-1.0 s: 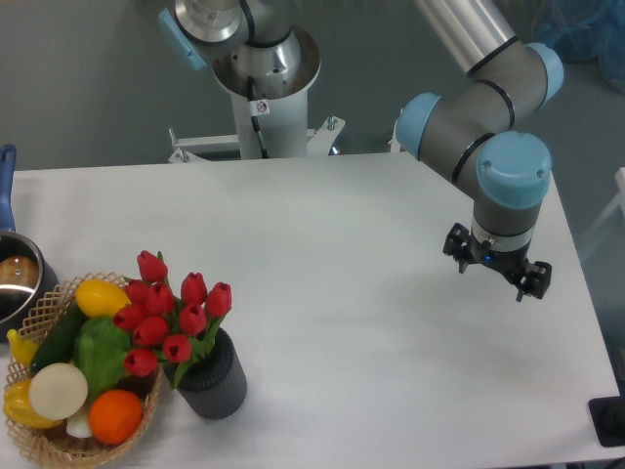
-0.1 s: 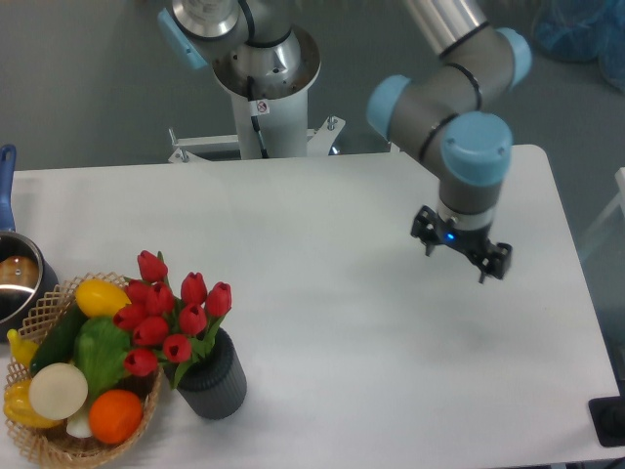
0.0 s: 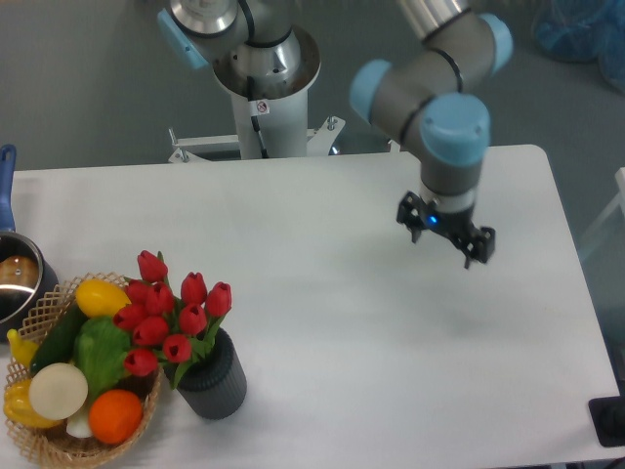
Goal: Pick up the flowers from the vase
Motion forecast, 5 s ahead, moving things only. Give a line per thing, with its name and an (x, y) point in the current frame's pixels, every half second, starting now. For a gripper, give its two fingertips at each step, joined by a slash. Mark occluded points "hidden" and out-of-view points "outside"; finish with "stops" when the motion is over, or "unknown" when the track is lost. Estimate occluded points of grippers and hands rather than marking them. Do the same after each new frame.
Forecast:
red tulip bouquet: (177, 325) (177, 325) (177, 325) (177, 325) (177, 325) (177, 325) (177, 325) (177, 324) (178, 321) (182, 313) (178, 304)
gripper: (469, 267)/(421, 243) (411, 249)/(365, 224) (338, 292)/(294, 258) (275, 323)/(237, 281) (239, 333)/(202, 285) (235, 348)/(199, 297) (226, 360)/(192, 308) (203, 353)/(181, 317) (196, 341)/(188, 328) (204, 332)/(196, 321) (202, 327)/(194, 315)

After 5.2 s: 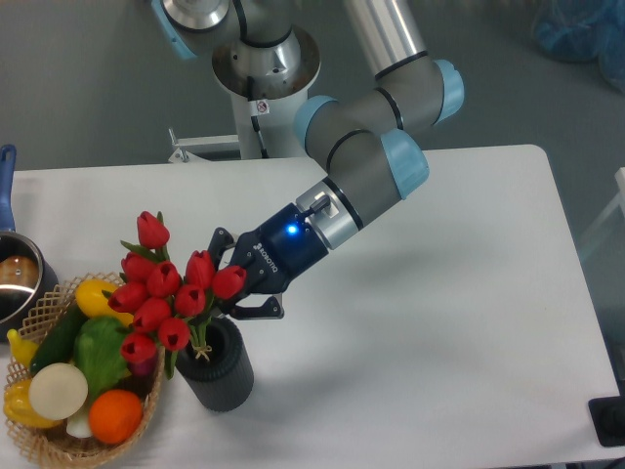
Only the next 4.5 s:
red tulip bouquet: (175, 301) (177, 296) (190, 275) (206, 244) (283, 232) (360, 220) (435, 213) (454, 237) (442, 297) (457, 324)
gripper: (193, 324)/(185, 312) (195, 321)/(186, 308) (206, 300)/(196, 287) (220, 278)/(210, 265) (281, 247)/(269, 234) (380, 242)/(375, 240) (484, 223)/(480, 221) (485, 226)/(482, 225) (458, 292)/(456, 291) (482, 299)/(478, 298)

